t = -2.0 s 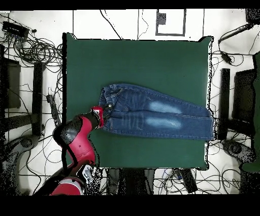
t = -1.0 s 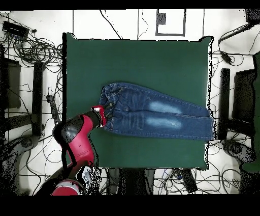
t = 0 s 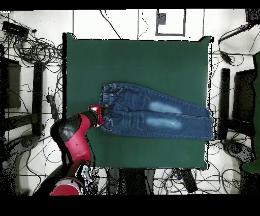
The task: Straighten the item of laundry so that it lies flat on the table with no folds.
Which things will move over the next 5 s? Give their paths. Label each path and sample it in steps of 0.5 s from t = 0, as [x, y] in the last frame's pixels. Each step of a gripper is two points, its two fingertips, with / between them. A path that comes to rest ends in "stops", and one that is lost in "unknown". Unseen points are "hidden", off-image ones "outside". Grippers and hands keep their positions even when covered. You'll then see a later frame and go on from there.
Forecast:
gripper: [107, 110]/[107, 110] [93, 110]/[93, 110] [80, 112]/[80, 112] [85, 103]/[86, 110] [89, 101]/[91, 109] [91, 100]/[93, 108] [99, 100]/[101, 107] [112, 99]/[115, 107] [116, 103]/[119, 110] [118, 104]/[120, 108] [119, 106]/[119, 106]

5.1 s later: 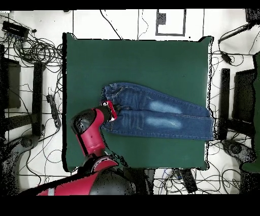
blue jeans: [151, 113] [151, 113] [151, 113] [151, 113] [150, 114] [148, 114] [145, 115] [141, 115] [139, 116] stops
gripper: [119, 106]/[119, 106] [119, 106]/[119, 106] [119, 107]/[119, 107] [118, 107]/[118, 107] [117, 109]/[117, 109] [114, 109]/[114, 109] [110, 111]/[110, 111] [106, 112]/[106, 112] [101, 108]/[103, 116] [101, 108]/[102, 116] [99, 107]/[100, 114]

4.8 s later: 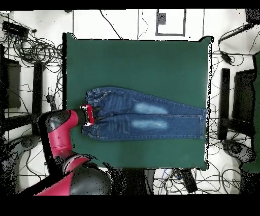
gripper: [100, 108]/[101, 116] [98, 101]/[100, 109] [110, 95]/[112, 103] [132, 98]/[135, 106] [140, 102]/[144, 109] [140, 102]/[145, 107] [140, 102]/[145, 107] [139, 105]/[145, 110] [138, 111]/[145, 115] [161, 103]/[168, 108] [188, 105]/[195, 110]

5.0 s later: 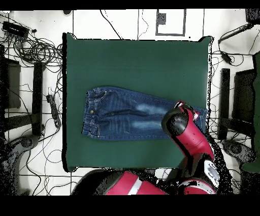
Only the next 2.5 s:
gripper: [188, 105]/[195, 110] [185, 108]/[191, 112] [182, 106]/[188, 110] [182, 105]/[189, 109] [183, 105]/[189, 108] [183, 105]/[183, 105]

